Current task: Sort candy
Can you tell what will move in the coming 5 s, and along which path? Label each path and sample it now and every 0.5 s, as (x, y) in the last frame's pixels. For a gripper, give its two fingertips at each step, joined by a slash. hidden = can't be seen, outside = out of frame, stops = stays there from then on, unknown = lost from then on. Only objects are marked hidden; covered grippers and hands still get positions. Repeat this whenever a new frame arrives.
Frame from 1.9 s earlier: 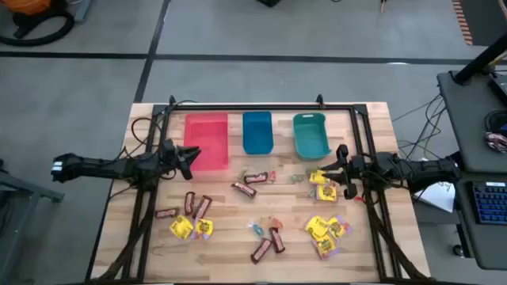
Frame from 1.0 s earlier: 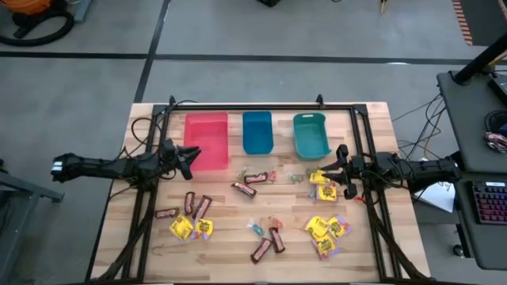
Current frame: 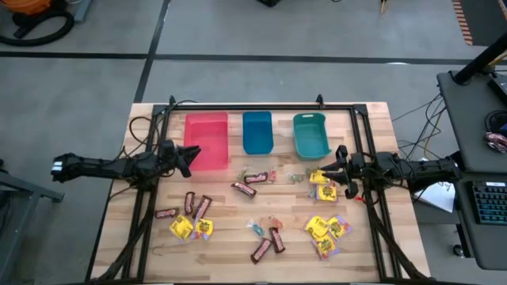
robot's left gripper: (199, 147)/(201, 149) (203, 152)/(202, 154) (206, 154)/(206, 158) (204, 148)/(205, 151) stops
robot's right gripper: (320, 175)/(319, 171) (321, 160)/(321, 158) (316, 166)/(317, 164) (328, 172)/(330, 169) (324, 181)/(329, 173) (320, 181)/(326, 175) (323, 179)/(324, 179) (320, 178)/(320, 178) (318, 179)/(320, 177) stops

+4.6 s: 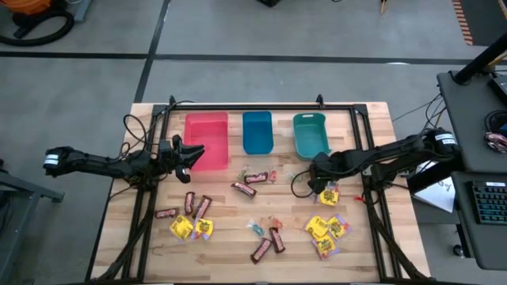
yellow candy packet: hidden hidden (318, 172) (307, 164) (288, 151) (270, 135) (261, 140) stops
robot's left gripper: (204, 147)/(205, 150) (204, 147)/(205, 150) (204, 147)/(205, 150) (204, 147)/(205, 150) (204, 148)/(205, 151) (205, 148)/(205, 151) (206, 153)/(207, 156) (212, 163)/(211, 166) (226, 182)/(226, 186) (239, 189)/(237, 199) (245, 186)/(244, 195)
robot's right gripper: (318, 178)/(325, 172) (321, 177)/(322, 176) (319, 177)/(319, 177) (308, 175)/(308, 175) (287, 154)/(287, 154) (270, 133)/(270, 133) (260, 133)/(261, 132) (263, 134)/(267, 128) (279, 166)/(280, 159) (295, 187)/(296, 180) (299, 194)/(301, 186)

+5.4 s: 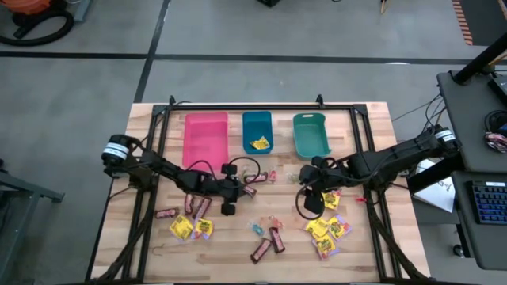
brown chocolate bar: (244, 189) (246, 188) (231, 169) (204, 131) (208, 131) (209, 132) stops
robot's left gripper: (245, 188)/(245, 193) (247, 191)/(247, 191) (228, 167)/(228, 167) (204, 132)/(204, 132) (209, 129)/(209, 129) (211, 130)/(211, 130) (208, 128)/(211, 133) (222, 138)/(224, 142) (227, 155)/(227, 161) stops
robot's right gripper: (299, 192)/(301, 185) (299, 191)/(300, 183) (298, 188)/(300, 181) (297, 186)/(299, 178) (298, 185)/(300, 178) (297, 185)/(299, 178) (296, 185)/(299, 178) (307, 191)/(311, 186) (331, 197)/(336, 192) stops

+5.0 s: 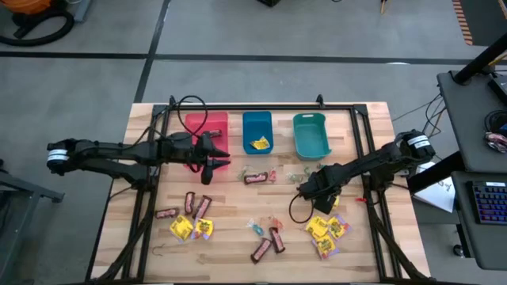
yellow and purple candy packet: (330, 197) (328, 196) (326, 195) (326, 194) (325, 194) (325, 194) hidden hidden (266, 137) (260, 121) (258, 129)
robot's right gripper: (331, 195)/(334, 189) (324, 195)/(325, 194) (319, 190)/(319, 190) (317, 197)/(318, 195) (315, 203)/(322, 192) (317, 201)/(322, 192) (318, 198)/(318, 197) (299, 182)/(299, 182) (267, 137)/(267, 137) (258, 123)/(258, 123) (256, 127)/(259, 123)

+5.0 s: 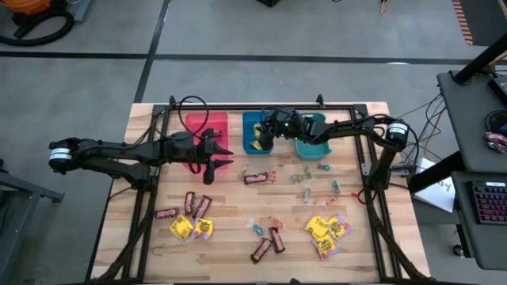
robot's left gripper: (233, 155)/(233, 161) (232, 156)/(233, 162) (233, 154)/(234, 160) (235, 156)/(235, 162) (237, 158)/(238, 163) (237, 159)/(237, 163) (236, 166)/(236, 170) (237, 175)/(237, 179) (234, 177)/(235, 181) (234, 178)/(234, 181) (216, 190)/(218, 193)
robot's right gripper: (256, 127)/(259, 123) (265, 145)/(268, 140) (288, 187)/(291, 184) (308, 191)/(314, 187) (305, 193)/(311, 189) (307, 192)/(307, 191) (302, 176)/(302, 176) (310, 138)/(310, 138) (312, 132)/(312, 132) (310, 132)/(315, 129) (303, 134)/(307, 131)

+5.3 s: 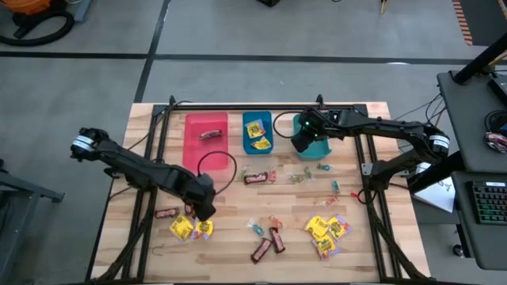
brown chocolate bar: (202, 207) (202, 207) (202, 207) (203, 208) hidden hidden hidden hidden hidden (214, 148) (215, 149)
robot's left gripper: (201, 202)/(204, 205) (202, 203)/(208, 210) (199, 201)/(207, 209) (202, 201)/(206, 207) (206, 201)/(208, 205) (212, 165)/(214, 169) (211, 140)/(211, 144) (213, 144)/(213, 148) (211, 139)/(210, 145) (208, 142)/(208, 148) (222, 137)/(223, 142)
robot's right gripper: (302, 135)/(306, 132) (302, 136)/(306, 132) (302, 137)/(306, 133) (301, 138)/(305, 135) (301, 138)/(305, 135) (301, 138)/(305, 135) (301, 138)/(305, 135) (302, 140)/(306, 136) (302, 140)/(306, 136) (300, 145)/(304, 142) (294, 161)/(296, 158)

